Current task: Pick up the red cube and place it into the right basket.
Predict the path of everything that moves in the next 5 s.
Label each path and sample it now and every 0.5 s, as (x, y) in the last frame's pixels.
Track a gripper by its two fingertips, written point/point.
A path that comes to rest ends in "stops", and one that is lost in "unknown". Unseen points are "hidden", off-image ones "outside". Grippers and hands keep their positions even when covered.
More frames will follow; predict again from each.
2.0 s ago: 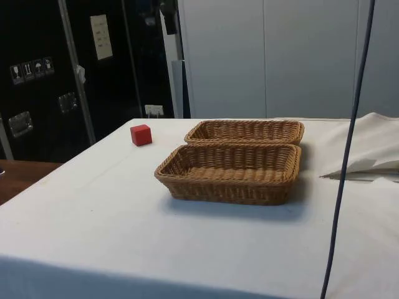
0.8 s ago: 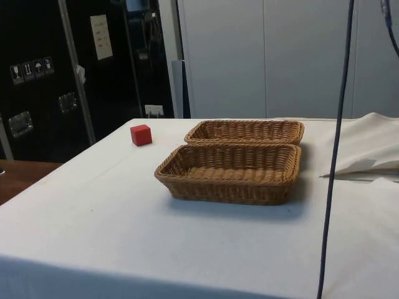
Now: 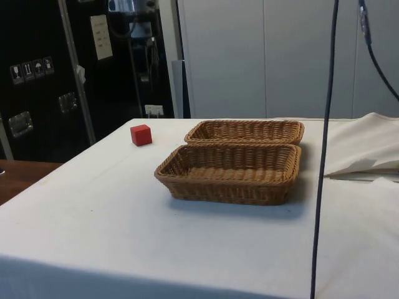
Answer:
black robot gripper: (152, 85)/(145, 81) (155, 97)/(151, 92) (150, 108)/(147, 102) (146, 115)/(145, 109) (145, 120)/(144, 112) (143, 125)/(142, 116) (142, 130)/(139, 121) (141, 136)/(137, 125) (147, 129)/(141, 119) (148, 131)/(140, 120) (150, 136)/(138, 125)

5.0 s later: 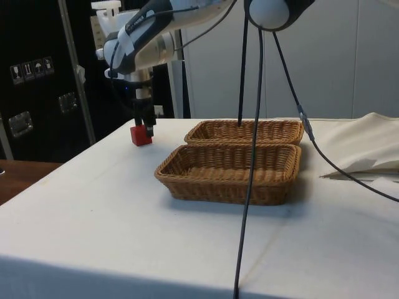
red cube: (141, 135) (141, 135) (141, 135) (141, 135) (142, 134) (139, 123) (138, 110) (136, 97) (135, 86) (135, 77) (135, 68)
black robot gripper: (150, 136)/(138, 125) (151, 135)/(140, 125) (150, 138)/(137, 126) (148, 143)/(137, 132) (146, 142)/(139, 134) (142, 130)/(137, 123) (140, 116)/(137, 110) (137, 103)/(136, 97) (135, 92)/(136, 86) (133, 82)/(136, 78) (132, 73)/(137, 69)

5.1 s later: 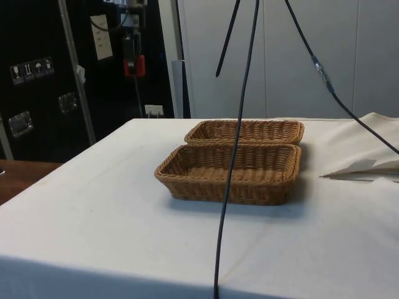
red cube: (135, 66) (139, 66) (141, 66) (144, 66) (147, 66) (150, 67) (150, 66) (144, 65) (139, 67) (138, 72) (139, 81)
black robot gripper: (132, 71)/(137, 67) (135, 71)/(142, 67) (137, 71)/(145, 68) (139, 71)/(149, 67) (142, 70)/(152, 67) (144, 71)/(155, 68) (144, 71)/(155, 67) (138, 70)/(149, 65) (133, 73)/(144, 68) (132, 78)/(144, 73) (133, 87)/(144, 81)

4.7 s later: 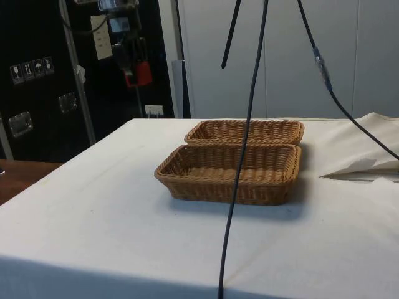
red cube: (138, 74) (139, 85) (140, 88) (137, 92) (137, 95) (139, 97) (146, 95) (148, 88) (145, 80) (143, 74) (142, 70)
black robot gripper: (132, 80)/(143, 75) (133, 92)/(144, 85) (133, 95)/(145, 88) (131, 99)/(143, 92) (130, 102)/(143, 95) (133, 104)/(145, 97) (140, 103)/(151, 94) (142, 96)/(152, 87) (139, 88)/(150, 80) (137, 81)/(148, 74) (136, 77)/(147, 71)

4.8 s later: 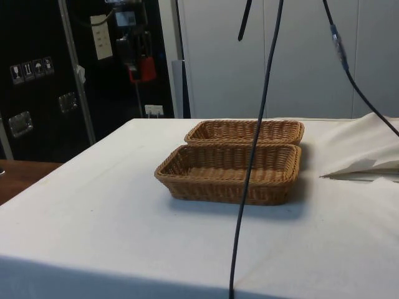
red cube: (142, 70) (143, 70) (143, 70) (144, 70) (149, 75) (157, 85) (166, 96) (175, 101) (188, 101) (203, 106) (219, 113)
black robot gripper: (136, 77)/(147, 71) (136, 77)/(148, 71) (137, 76)/(148, 71) (137, 76)/(149, 71) (142, 81)/(154, 76) (151, 92)/(162, 86) (161, 103)/(171, 96) (170, 108)/(179, 102) (183, 109)/(192, 102) (200, 114)/(207, 107) (216, 121)/(222, 113)

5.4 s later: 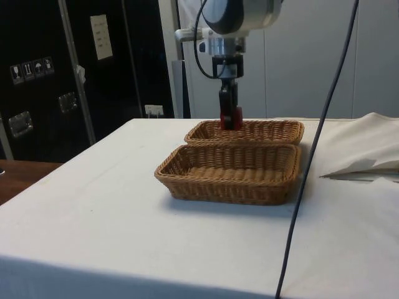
red cube: (231, 118) (244, 124) (248, 128) (250, 134) (253, 133) stops
black robot gripper: (228, 127)/(234, 118) (241, 133)/(246, 124) (245, 138)/(250, 128) (244, 138)/(250, 126) (240, 135)/(246, 123) (227, 125)/(236, 114) (209, 116)/(217, 107) (192, 109)/(202, 101) (182, 108)/(192, 99) (177, 111)/(185, 98) (173, 112)/(180, 98)

